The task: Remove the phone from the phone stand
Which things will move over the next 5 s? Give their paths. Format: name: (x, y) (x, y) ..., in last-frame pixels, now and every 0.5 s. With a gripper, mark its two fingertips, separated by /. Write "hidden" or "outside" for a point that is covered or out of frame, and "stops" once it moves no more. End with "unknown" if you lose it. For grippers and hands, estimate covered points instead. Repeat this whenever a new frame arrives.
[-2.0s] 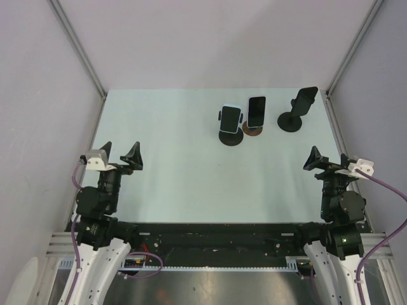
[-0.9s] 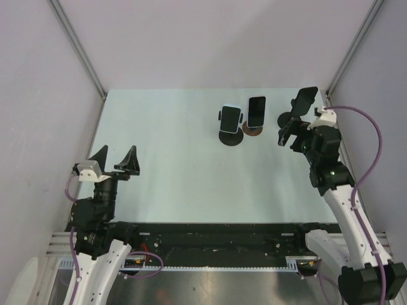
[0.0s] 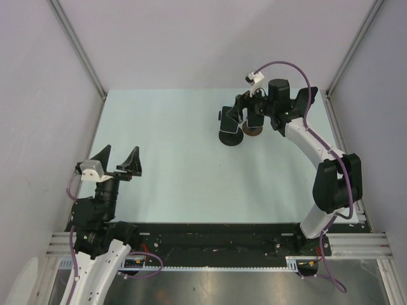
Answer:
phone in light blue case: (230, 119) (226, 121) (223, 148) (222, 152) (223, 152) hidden hidden hidden hidden hidden hidden
black clamp phone stand with round base: (231, 129) (230, 132) (229, 159) (230, 163) (230, 163) (230, 163) (231, 164) (231, 165) (231, 167) stops
robot's left gripper: (111, 144)/(137, 146) (114, 143)/(140, 145) (127, 142)/(151, 145) (164, 149)/(183, 154) (192, 150)/(212, 155) (215, 143)/(240, 148) (218, 146)/(236, 150) (226, 146)/(227, 147) (228, 150)/(228, 150) stops
robot's right gripper: (227, 113)/(240, 104) (229, 114)/(230, 113) (225, 140)/(227, 139) (226, 147)/(229, 146) (227, 139)/(248, 133) (258, 141)/(281, 141) (253, 151)/(273, 150) (235, 166)/(252, 159) (222, 165)/(237, 159) (225, 161)/(232, 159) (234, 161)/(235, 161)

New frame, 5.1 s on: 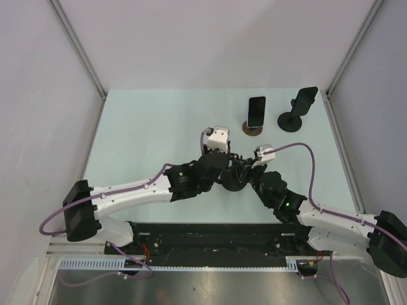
black clamp phone stand with round base: (231, 170) (231, 171) (230, 171) (230, 171) (231, 168) (231, 166) (228, 171) (225, 176) stops
robot's left gripper: (226, 152)/(227, 152) (224, 153)/(225, 153) (223, 153)/(224, 153) (223, 152)/(224, 152) (220, 152)/(221, 152) (222, 154)/(223, 154) (218, 158)/(219, 158) (217, 160)/(218, 160) (215, 157)/(218, 159) (215, 152)/(225, 155) (215, 152)/(219, 153)
robot's right gripper: (235, 160)/(238, 159) (227, 164)/(248, 159) (222, 168)/(243, 160) (216, 168)/(237, 159) (221, 163)/(232, 158) (231, 162)/(231, 162) (234, 163)/(250, 155) (225, 172)/(238, 158) (222, 170)/(225, 167) stops

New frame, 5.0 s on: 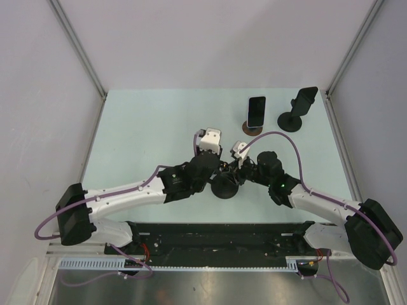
phone in light blue case: hidden hidden (208, 160) (207, 161) (210, 163) (208, 165) (206, 166) (197, 163) (185, 159) (179, 161) (179, 163)
black clamp phone stand with round base: (223, 177) (223, 177) (221, 180) (219, 182) (221, 182) (222, 183) (223, 183) (228, 178) (238, 169) (245, 165) (239, 160)
robot's left gripper: (215, 152)/(219, 153) (215, 153)/(217, 153) (209, 155)/(211, 155) (208, 157)/(210, 158) (211, 158)/(213, 159) (213, 159)/(215, 160) (204, 161)/(206, 162) (198, 158)/(200, 159) (184, 152)/(186, 153) (175, 153)/(177, 153) (177, 155)/(179, 155)
robot's right gripper: (221, 172)/(224, 168) (221, 172)/(224, 168) (219, 175)/(221, 171) (212, 181)/(221, 165) (211, 175)/(215, 167) (215, 174)/(217, 169) (219, 169)/(221, 164) (221, 166)/(224, 161) (237, 156)/(241, 152) (246, 153)/(252, 150) (242, 152)/(247, 149)

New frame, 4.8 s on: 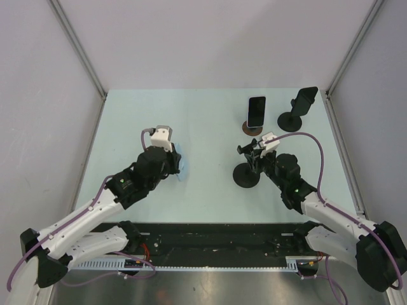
phone in light blue case: (179, 162) (178, 163) (175, 165) (174, 166) (175, 163) (175, 159) (177, 158) (180, 158) (197, 156) (248, 153) (269, 167)
black clamp phone stand with round base: (246, 165) (228, 152) (202, 139) (187, 133) stops
robot's left gripper: (177, 154)/(179, 154) (175, 155)/(177, 156) (171, 157)/(173, 157) (170, 159)/(172, 159) (167, 154)/(169, 154) (168, 152)/(169, 151) (172, 153)/(174, 152) (174, 153)/(176, 151) (155, 134)/(178, 129) (154, 128)/(180, 134) (150, 133)/(175, 139)
robot's right gripper: (246, 153)/(252, 150) (230, 143)/(235, 140) (195, 124)/(200, 120) (176, 125)/(186, 115) (190, 120)/(204, 104) (186, 175)/(197, 155) (179, 176)/(190, 159) (191, 163)/(192, 161) (203, 164)/(204, 162) (253, 165)/(255, 165) (267, 179)/(268, 179)

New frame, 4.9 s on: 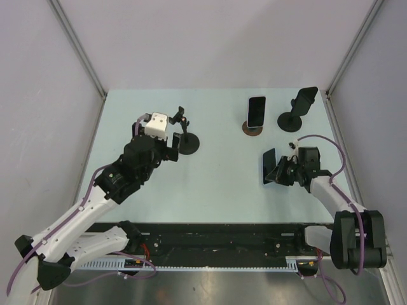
robot's left gripper: (151, 134)/(177, 140) (146, 132)/(172, 137) (146, 132)/(171, 138) (150, 132)/(175, 138) (154, 121)/(175, 130) (163, 114)/(175, 130) (175, 116)/(180, 129) (176, 118)/(179, 127) (175, 118)/(179, 128) (174, 116)/(180, 129) (177, 113)/(184, 130)
robot's right gripper: (266, 177)/(268, 178) (267, 178)/(272, 181) (266, 172)/(281, 180) (272, 166)/(291, 172) (256, 160)/(276, 154) (251, 163)/(271, 153) (249, 166)/(268, 155) stops

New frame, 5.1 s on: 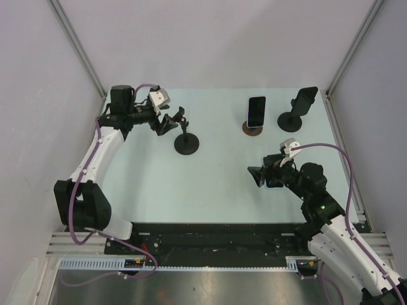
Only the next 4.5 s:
black clamp phone stand with round base: (186, 133) (186, 133) (186, 133) (186, 133) (186, 133) (186, 133) (186, 133) (174, 131) (158, 127) (142, 123)
robot's left gripper: (170, 108)/(178, 125) (170, 113)/(175, 127) (174, 119)/(177, 129) (174, 124)/(177, 132) (181, 128)/(182, 133) (186, 132)/(190, 138) (182, 130)/(196, 136) (180, 128)/(191, 131) (184, 128)/(186, 129) (151, 118)/(151, 118)

